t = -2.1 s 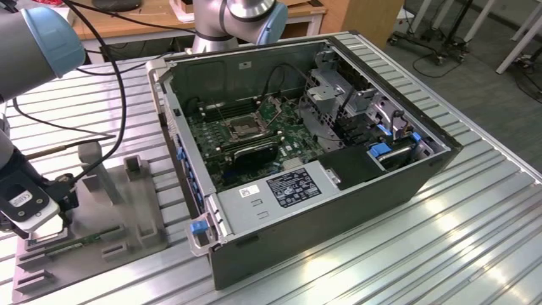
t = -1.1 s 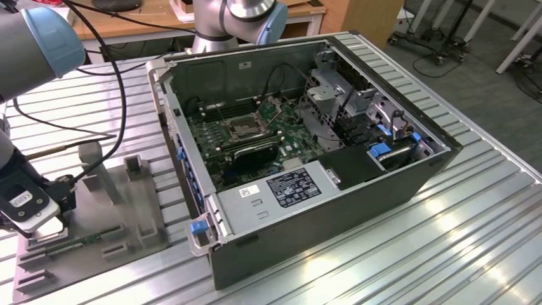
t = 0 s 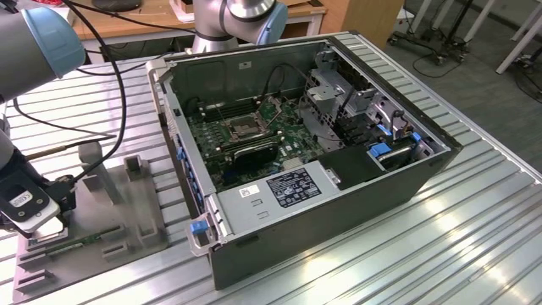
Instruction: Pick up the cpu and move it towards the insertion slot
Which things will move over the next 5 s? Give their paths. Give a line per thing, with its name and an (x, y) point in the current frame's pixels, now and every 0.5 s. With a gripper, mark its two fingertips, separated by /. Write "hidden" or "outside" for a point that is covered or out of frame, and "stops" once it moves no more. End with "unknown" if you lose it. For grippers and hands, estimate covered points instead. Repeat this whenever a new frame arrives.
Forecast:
flat square CPU chip: (47, 236) (47, 236) (47, 235) (45, 232) (43, 230) (42, 230) (42, 230) (42, 230) (42, 229) (41, 229) (37, 226)
gripper: (66, 220)/(35, 230) (66, 219)/(35, 229) (65, 218)/(33, 228) (63, 216)/(31, 226) (61, 214)/(28, 224) (60, 213)/(28, 223) (60, 213)/(28, 223) (60, 213)/(28, 223) (60, 213)/(28, 223) (59, 212)/(26, 222) (57, 209)/(23, 219)

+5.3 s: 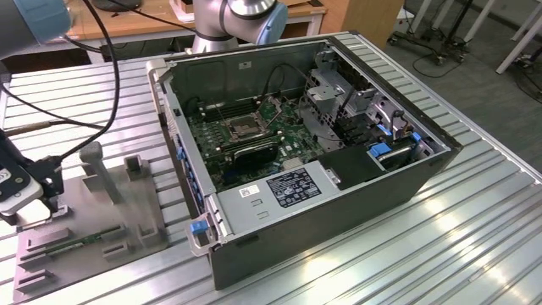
flat square CPU chip: (35, 225) (29, 221) (24, 218) (21, 215) (18, 212) (15, 210) (12, 207) (9, 204) stops
gripper: (55, 207)/(21, 217) (51, 203)/(16, 213) (47, 198)/(11, 209) (45, 196)/(8, 206) (43, 193)/(6, 204) (40, 191)/(2, 201) (37, 187)/outside (35, 185)/outside (35, 185)/outside (35, 185)/outside (32, 182)/outside

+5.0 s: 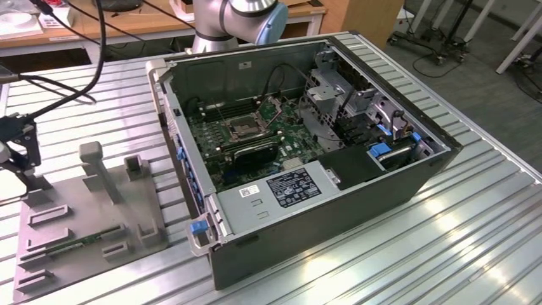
flat square CPU chip: (7, 201) (3, 195) (1, 191) (0, 189) (0, 187) (0, 186) hidden hidden hidden hidden hidden
gripper: (32, 182)/outside (27, 177)/outside (23, 172)/outside (21, 170)/outside (20, 169)/outside (19, 168)/outside (18, 167)/outside (17, 166)/outside stops

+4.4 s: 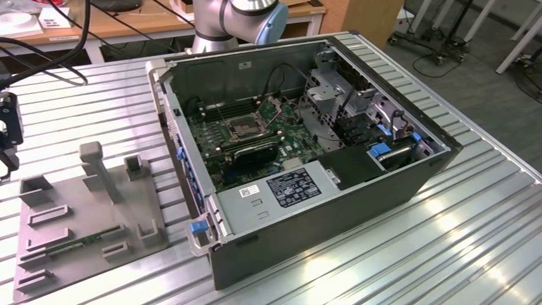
gripper: (15, 163)/outside (15, 163)/outside (14, 162)/outside (13, 161)/outside (10, 158)/outside (9, 156)/outside stops

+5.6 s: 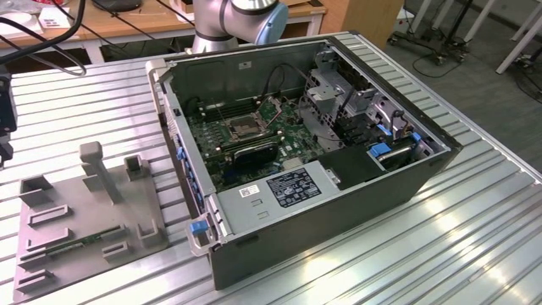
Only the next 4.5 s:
flat square CPU chip: hidden hidden (0, 168) (1, 167) (2, 167) (3, 166) (6, 166) (9, 165) (11, 165) (14, 164)
gripper: (9, 153)/outside (16, 152)/outside (22, 150)/outside (27, 149)/outside (27, 149)/outside (28, 149)/outside (32, 148)/outside (36, 147)/outside (39, 146)/outside (41, 146)/outside

